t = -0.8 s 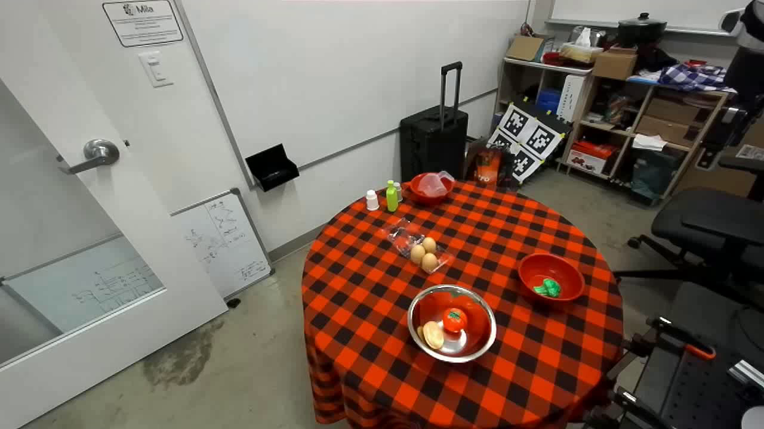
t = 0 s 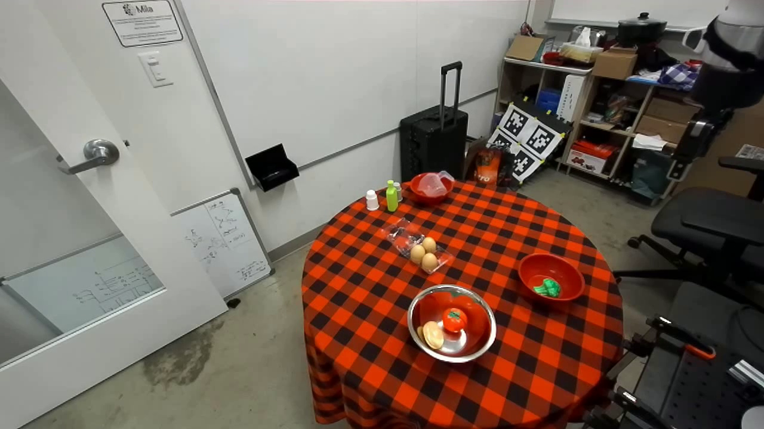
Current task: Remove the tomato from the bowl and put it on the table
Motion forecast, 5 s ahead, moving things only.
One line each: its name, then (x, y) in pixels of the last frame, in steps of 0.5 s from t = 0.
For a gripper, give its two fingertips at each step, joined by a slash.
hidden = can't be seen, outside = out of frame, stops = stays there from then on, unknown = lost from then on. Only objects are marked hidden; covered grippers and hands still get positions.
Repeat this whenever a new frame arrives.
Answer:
gripper: (695, 153)/(674, 176) (617, 199)/(599, 219) (575, 227)/(559, 248) (529, 249)/(513, 270) (501, 268)/(485, 289) (481, 283)/(467, 306) (470, 294)/(458, 317) (465, 301)/(454, 324) (463, 306)/(452, 330) (462, 308)/(453, 334) (461, 315)/(455, 341)

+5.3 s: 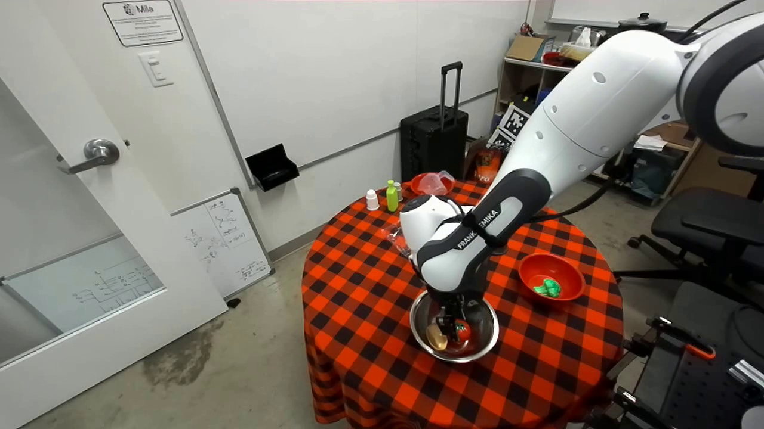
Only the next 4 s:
red toy tomato: (458, 330) (458, 329) (456, 303) (458, 279) (463, 262) (469, 245) (467, 252) stops
gripper: (461, 320)/(456, 338) (460, 318)/(456, 336) (457, 297)/(452, 314) (468, 261)/(461, 276) (481, 241)/(473, 255) (478, 244)/(469, 256) (474, 249)/(464, 263) (473, 245)/(459, 263) (471, 235)/(456, 253)

